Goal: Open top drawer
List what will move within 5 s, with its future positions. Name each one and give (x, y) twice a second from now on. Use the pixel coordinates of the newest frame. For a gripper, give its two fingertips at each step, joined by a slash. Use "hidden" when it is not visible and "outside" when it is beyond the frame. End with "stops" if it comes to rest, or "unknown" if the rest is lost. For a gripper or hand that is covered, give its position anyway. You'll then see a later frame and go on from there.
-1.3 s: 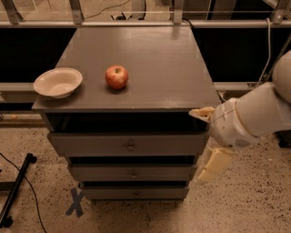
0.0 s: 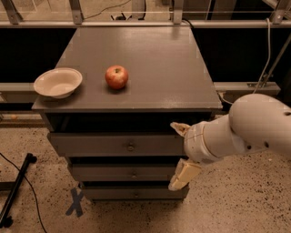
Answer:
gray wooden drawer: (130, 131) (130, 131) (130, 131) (130, 131) (130, 131) (130, 131) (130, 131) (130, 132) (129, 137) (129, 141) (129, 144)
robot gripper with yellow fingers: (171, 124)/(170, 188) (170, 122)/(175, 183) (170, 120)/(179, 177) (173, 119)/(182, 171) (177, 117)/(184, 167) (179, 121)/(183, 162) (178, 126)/(181, 158) (178, 129)/(180, 159) (179, 136)/(182, 166) (183, 144)/(185, 174) (185, 149)/(188, 180)

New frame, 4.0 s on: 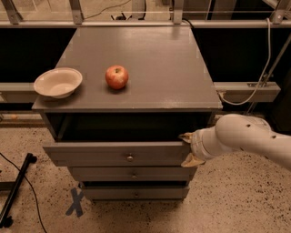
gray wooden drawer: (129, 137) (129, 141) (129, 144) (128, 147) (128, 147) stops
robot gripper with yellow fingers: (179, 136)/(182, 166) (183, 144)/(185, 174) (185, 149)/(188, 180) (187, 154)/(189, 186) (187, 156)/(190, 188) (178, 147)/(184, 190) (170, 135)/(178, 184) (163, 128)/(171, 168) (166, 131)/(170, 151) (173, 132)/(174, 140) (175, 138)/(175, 142)

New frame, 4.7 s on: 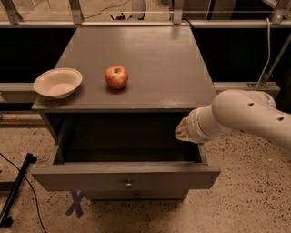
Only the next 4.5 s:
gray wooden drawer: (128, 150) (128, 150) (128, 150) (128, 151) (127, 154) (127, 159) (126, 162) (126, 165) stops
robot gripper with yellow fingers: (176, 132)/(176, 136) (175, 141)/(175, 144) (174, 149)/(174, 153) (174, 157)/(174, 161) (176, 164)/(176, 167) (178, 171)/(179, 174) (181, 174)/(181, 178) (182, 179)/(182, 183) (182, 176)/(182, 180) (181, 171)/(182, 176)

